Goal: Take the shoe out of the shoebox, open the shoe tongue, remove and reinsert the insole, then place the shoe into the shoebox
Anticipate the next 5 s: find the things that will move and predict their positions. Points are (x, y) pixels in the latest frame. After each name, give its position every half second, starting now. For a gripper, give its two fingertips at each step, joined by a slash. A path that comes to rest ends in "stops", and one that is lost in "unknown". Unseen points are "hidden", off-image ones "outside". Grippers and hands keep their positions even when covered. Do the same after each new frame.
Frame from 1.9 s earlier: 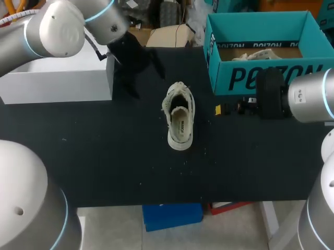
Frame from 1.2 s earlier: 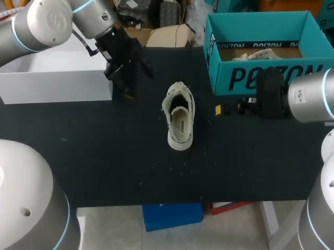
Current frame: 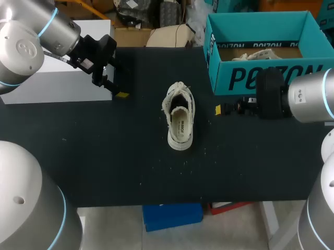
robot's right gripper: (217, 111)/(238, 113) (217, 111)/(238, 113) (217, 111)/(238, 113) (216, 114)/(238, 113) (206, 105)/(230, 103) (194, 101)/(220, 98) (185, 98)/(201, 96) (183, 102)/(194, 101) (186, 108)/(197, 107) (188, 112)/(199, 111) (188, 114)/(198, 114)

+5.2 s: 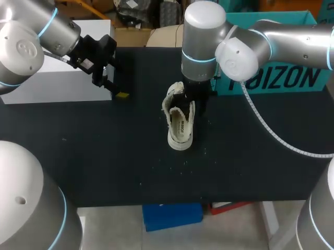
black and white canvas sneaker: (179, 116) (180, 111) (193, 95) (216, 71) (239, 52) (260, 40) (271, 28) (278, 18) (272, 22) (265, 28) (261, 36)
robot's right gripper: (188, 116)/(197, 115) (189, 114)/(190, 114) (204, 92)/(205, 92) (234, 57)/(235, 56) (237, 51)/(237, 51) (257, 30)/(256, 30) (272, 14)/(272, 14) (277, 8)/(277, 8) (272, 11)/(272, 11) (265, 19)/(265, 19) (261, 28)/(261, 28)

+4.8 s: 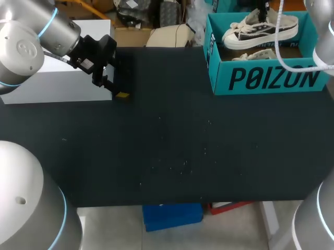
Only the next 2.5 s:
black and white canvas sneaker: (260, 31) (261, 42) (259, 51) stops
robot's right gripper: (261, 24)/(261, 23) (261, 34)/(261, 34) (261, 43)/(260, 40) (264, 34)/(263, 31) (264, 24)/(263, 20) (256, 26)/(257, 22)

